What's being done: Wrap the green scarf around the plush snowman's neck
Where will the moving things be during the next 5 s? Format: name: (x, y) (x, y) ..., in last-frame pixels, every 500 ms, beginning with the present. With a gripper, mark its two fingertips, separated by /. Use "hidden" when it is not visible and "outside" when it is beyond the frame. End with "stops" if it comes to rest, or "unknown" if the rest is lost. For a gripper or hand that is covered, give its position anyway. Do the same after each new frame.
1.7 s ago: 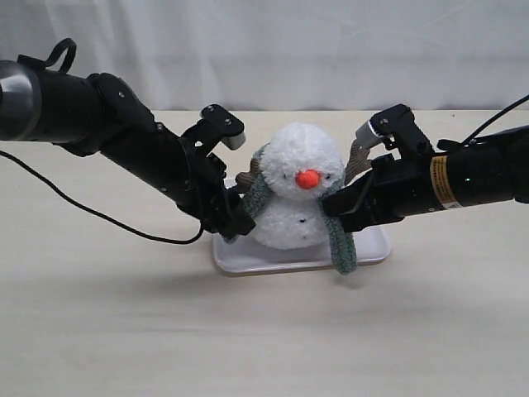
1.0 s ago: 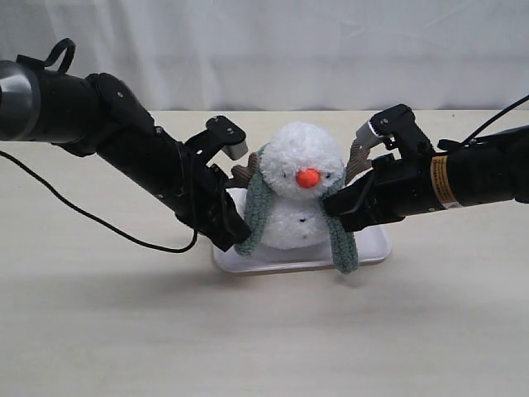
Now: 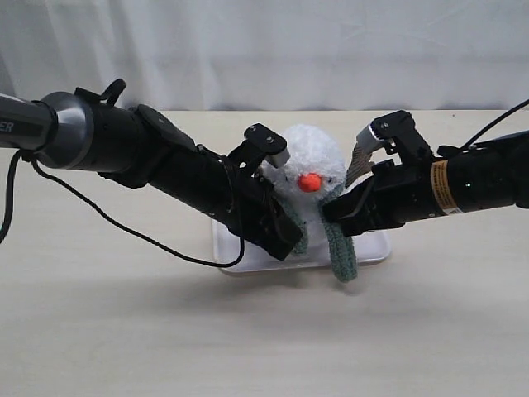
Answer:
green scarf: (312, 214) (311, 227) (307, 225) (304, 222) (301, 220) (298, 218) stops
robot's left gripper: (299, 239)/(299, 239) (300, 240)/(300, 240) (298, 254)/(299, 255) (280, 247)/(295, 268) (266, 261)/(282, 288) (237, 277)/(252, 305) (223, 267)/(239, 296) (241, 204)/(242, 206) (236, 95)/(236, 95) (102, 6)/(102, 6) outside
robot's right gripper: (326, 213)/(328, 211) (315, 237)/(317, 236) (305, 243)/(320, 234) (300, 228)/(321, 218) (305, 250)/(341, 240) (322, 255)/(361, 247) (343, 202)/(387, 190) (392, 127)/(407, 121) (460, 41)/(464, 39) outside outside

